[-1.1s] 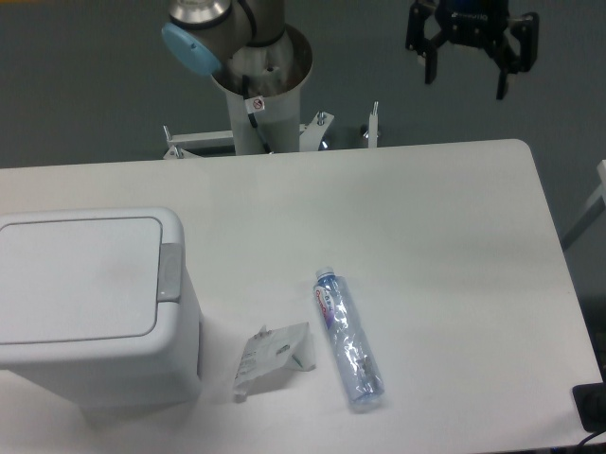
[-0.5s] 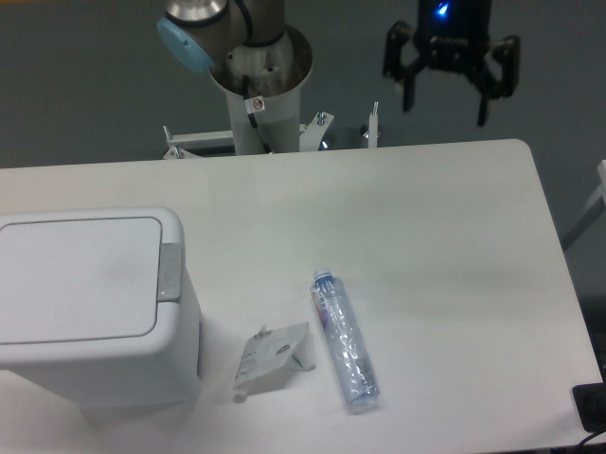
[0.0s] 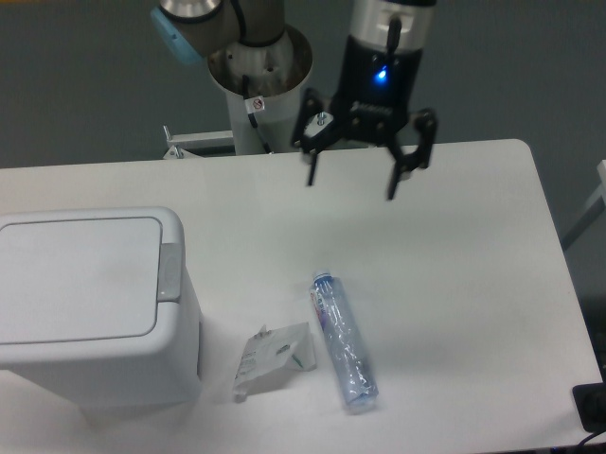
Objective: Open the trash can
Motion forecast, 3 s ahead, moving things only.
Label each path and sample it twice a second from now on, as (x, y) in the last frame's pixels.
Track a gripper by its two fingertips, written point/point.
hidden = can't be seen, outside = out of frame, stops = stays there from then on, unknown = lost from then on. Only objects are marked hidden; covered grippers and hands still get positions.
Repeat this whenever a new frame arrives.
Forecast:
white trash can lid: (76, 279) (76, 279) (76, 279) (76, 279) (76, 279) (64, 275) (8, 253)
gripper: (389, 192)/(315, 180) (291, 254)/(219, 235) (248, 274)/(176, 255) (238, 283)/(168, 264) (242, 288)/(172, 269) (250, 292)/(180, 275) (249, 292)/(180, 275)

